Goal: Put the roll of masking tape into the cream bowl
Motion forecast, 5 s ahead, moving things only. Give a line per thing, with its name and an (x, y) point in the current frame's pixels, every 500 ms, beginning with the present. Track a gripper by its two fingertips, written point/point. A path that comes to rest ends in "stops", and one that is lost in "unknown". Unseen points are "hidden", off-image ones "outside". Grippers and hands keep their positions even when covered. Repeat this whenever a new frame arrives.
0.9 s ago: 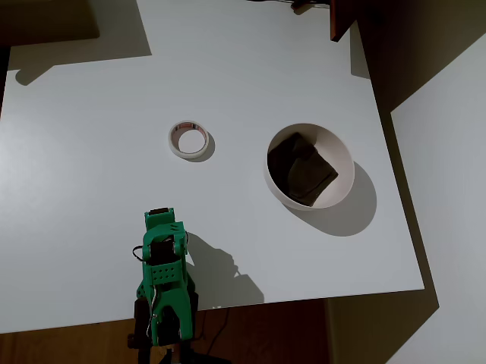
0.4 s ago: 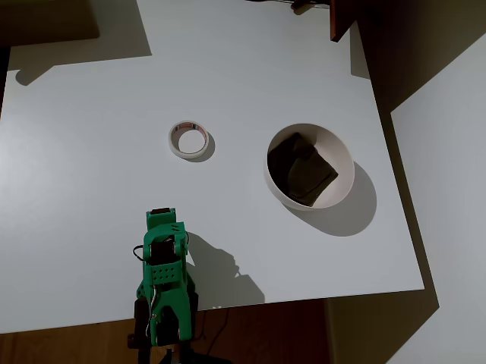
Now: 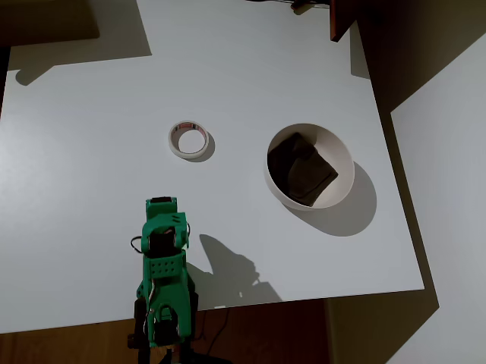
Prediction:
roll of masking tape: (188, 140) (188, 140) (188, 140) (188, 140) (188, 140) (188, 140) (188, 140) (188, 138) (187, 135) (182, 102) (232, 118)
gripper: (164, 203)/(164, 203) (174, 171)/(174, 170) (193, 160)/(196, 144) (188, 160)/(192, 145) (200, 161)/(204, 147) (189, 159)/(193, 144) (188, 166)/(191, 152) (187, 161)/(187, 159) (185, 154)/(185, 151) (181, 129)/(181, 126) (225, 144)/(226, 141)

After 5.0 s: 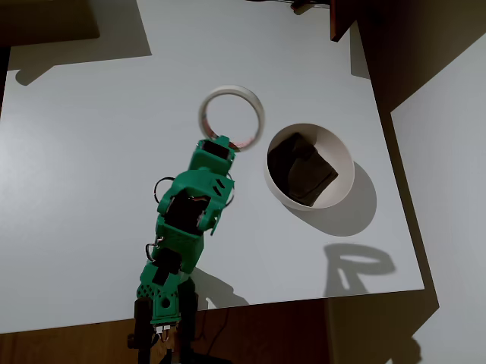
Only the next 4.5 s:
roll of masking tape: (232, 118) (308, 149) (318, 160) (312, 173) (306, 173) stops
gripper: (225, 144)/(226, 141) (296, 168)/(298, 166) (306, 174)/(308, 172) (304, 176)/(315, 168) (300, 168)/(300, 168) (229, 130)/(229, 130) (163, 171)/(163, 171) (165, 198)/(165, 198) (165, 208)/(165, 208) (164, 215)/(164, 215)

